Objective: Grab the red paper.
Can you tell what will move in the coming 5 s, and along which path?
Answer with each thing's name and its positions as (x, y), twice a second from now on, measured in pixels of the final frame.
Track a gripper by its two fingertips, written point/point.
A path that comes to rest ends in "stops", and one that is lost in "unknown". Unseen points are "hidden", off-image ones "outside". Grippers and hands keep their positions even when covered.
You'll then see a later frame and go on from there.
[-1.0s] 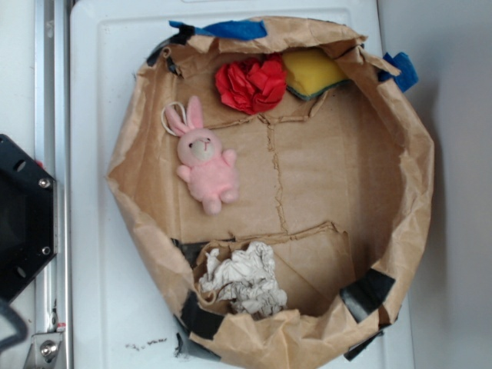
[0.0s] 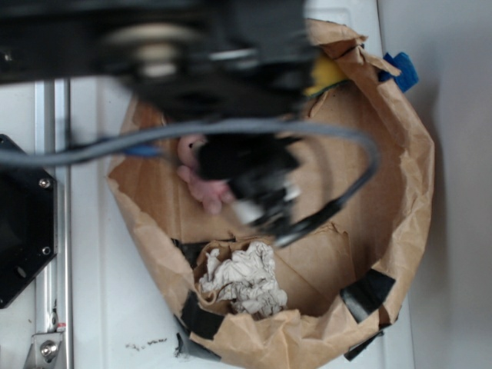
black robot gripper: (192, 123)/(258, 86) (226, 112)/(293, 73) (250, 105)/(311, 65) (240, 104)/(299, 63) (230, 103)/(288, 61) (226, 102)/(283, 60) (226, 105)/(283, 63) (227, 108)/(282, 66) (228, 109)/(281, 68) (229, 107)/(273, 72) (230, 105)/(264, 77)

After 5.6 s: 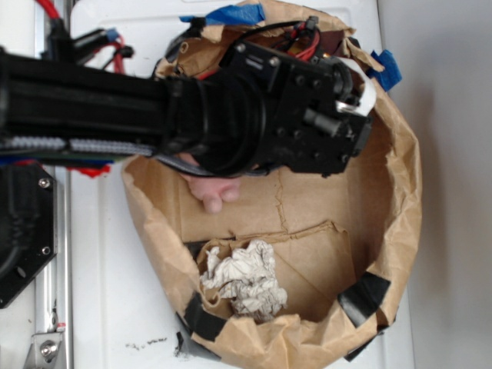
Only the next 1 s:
black robot gripper: (231, 103)/(252, 83) (220, 99)/(243, 79) (214, 94)/(237, 74)

